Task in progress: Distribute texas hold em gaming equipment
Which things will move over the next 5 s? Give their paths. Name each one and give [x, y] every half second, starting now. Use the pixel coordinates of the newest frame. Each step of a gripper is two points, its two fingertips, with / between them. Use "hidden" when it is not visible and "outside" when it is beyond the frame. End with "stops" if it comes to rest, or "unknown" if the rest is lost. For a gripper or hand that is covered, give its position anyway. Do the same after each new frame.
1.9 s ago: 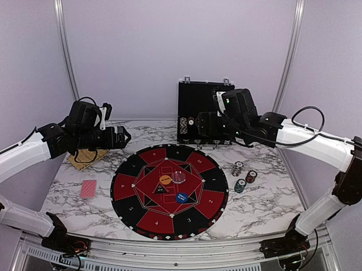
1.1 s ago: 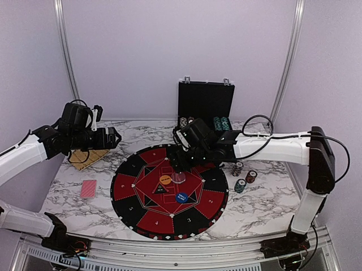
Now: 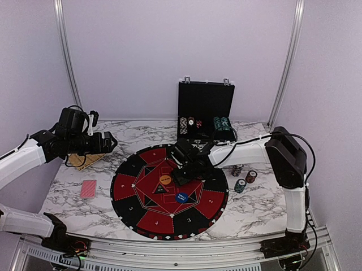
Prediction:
blue small blind button: [182, 198] [182, 198] [182, 198] [182, 198] [182, 198] [182, 198] hidden hidden hidden [192, 199] [192, 199]
right gripper: [178, 185]/[172, 174] [177, 182]/[172, 173] [182, 173]/[178, 164] [184, 170]/[180, 161] [184, 170]/[179, 161] [178, 192]/[172, 182] [178, 203]/[172, 192] [183, 206]/[176, 195] [189, 206]/[183, 196] [186, 204]/[180, 192] [175, 195]/[168, 184]

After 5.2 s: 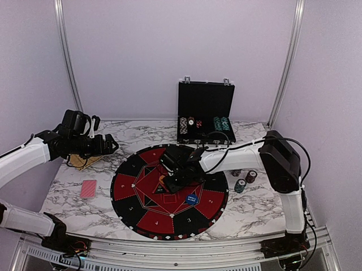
orange big blind button: [165, 179] hidden [149, 170] hidden hidden [147, 168] [147, 168] hidden hidden [147, 168] [147, 168]
black triangular all-in marker: [160, 189] [158, 189] [158, 190] [158, 190] [158, 190] [158, 190] hidden hidden hidden [142, 181] [142, 181]
right gripper: [170, 191]/[163, 181] [159, 185]/[154, 175] [150, 178]/[145, 168] [154, 182]/[148, 172] [163, 192]/[156, 182] [166, 199]/[159, 188] [162, 200]/[154, 189] [150, 194]/[142, 184] [146, 192]/[139, 181] [162, 186]/[155, 174] [202, 177]/[198, 166]

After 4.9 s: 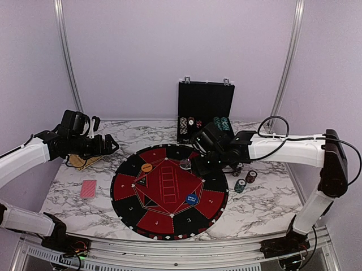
right gripper: [197, 176]/[192, 165] [218, 180]/[214, 169] [238, 183]/[237, 173] [237, 188]/[236, 177] [237, 190]/[236, 180] [237, 190]/[236, 180] [237, 189]/[236, 180] [237, 187]/[236, 178] [232, 183]/[230, 174] [218, 174]/[216, 166] [203, 164]/[200, 156]

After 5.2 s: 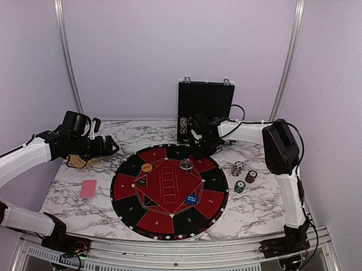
right gripper: [195, 159]/[192, 151] [195, 156]/[192, 148] [195, 158]/[192, 151] [195, 158]/[192, 150] [196, 155]/[191, 146] [204, 155]/[199, 146] [226, 178]/[222, 167] [233, 188]/[230, 177] [235, 190]/[233, 179] stops

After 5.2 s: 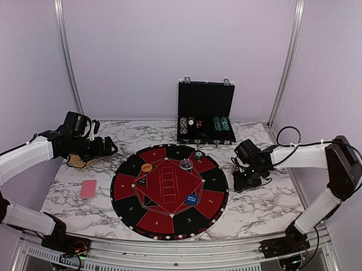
right gripper: [236, 191]/[235, 182] [236, 191]/[235, 182] [237, 189]/[235, 180] [235, 188]/[233, 179] [219, 193]/[216, 184] [206, 197]/[203, 188] [203, 199]/[199, 189] [203, 199]/[198, 188] [202, 199]/[196, 187] [206, 191]/[201, 179] [223, 190]/[219, 178]

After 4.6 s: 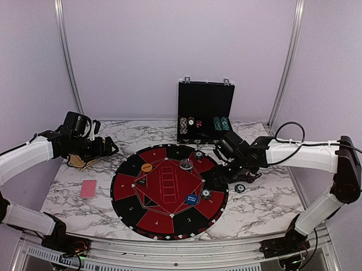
right gripper: [207, 188]/[203, 176] [228, 190]/[225, 179] [235, 192]/[233, 181] [235, 193]/[234, 182] [236, 191]/[235, 182] [224, 186]/[222, 178] [211, 181]/[208, 173] [199, 176]/[195, 168] [179, 169]/[175, 161] [166, 167]/[161, 159] [162, 168]/[158, 160]

